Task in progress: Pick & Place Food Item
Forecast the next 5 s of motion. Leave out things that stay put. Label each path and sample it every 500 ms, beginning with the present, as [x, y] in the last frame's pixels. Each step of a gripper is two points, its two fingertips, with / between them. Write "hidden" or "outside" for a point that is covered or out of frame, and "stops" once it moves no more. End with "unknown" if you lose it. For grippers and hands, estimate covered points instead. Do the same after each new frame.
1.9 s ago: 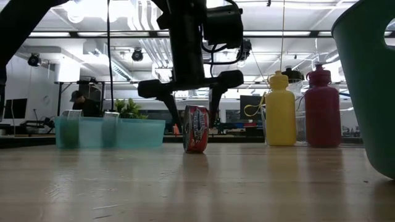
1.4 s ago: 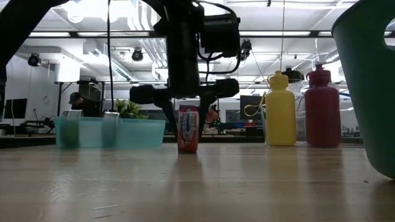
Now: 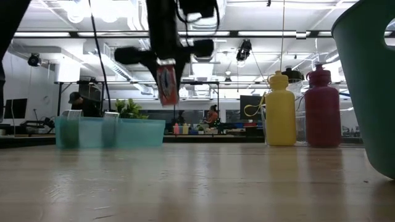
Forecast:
red food tin: [167, 85] [142, 54] [143, 70] [140, 90] [137, 110] [134, 123] [131, 123] [131, 128] [133, 130] [137, 130] [138, 130]
robot's left gripper: [166, 97]/[177, 96] [142, 64]/[152, 63] [139, 77]/[148, 77] [139, 115]/[147, 114] [133, 128]/[142, 127] [128, 130]/[137, 128] [125, 130]/[135, 129] [125, 130]/[138, 128] [127, 127]/[147, 124] [135, 98]/[153, 93] [144, 64]/[158, 55]

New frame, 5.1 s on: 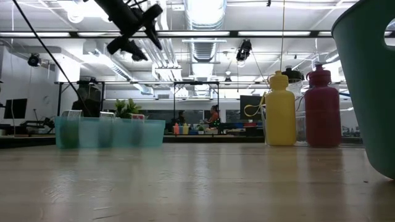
robot's left gripper: [148, 60]/[162, 50] [182, 33]/[185, 25] [187, 28]/[187, 27] [173, 21]/[173, 21] [136, 30]/[136, 30] [117, 35]/[117, 35] [105, 38]/[105, 38] [107, 52]/[107, 52] [108, 65]/[108, 65] stops

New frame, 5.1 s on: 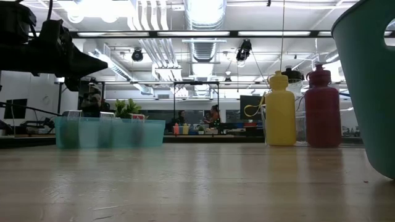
robot's right gripper: outside outside/[319, 3] [328, 16]/[329, 25] [330, 40]/[331, 47] [332, 52]/[333, 61] [331, 49]/[332, 58] [348, 29]/[345, 41] outside outside outside outside

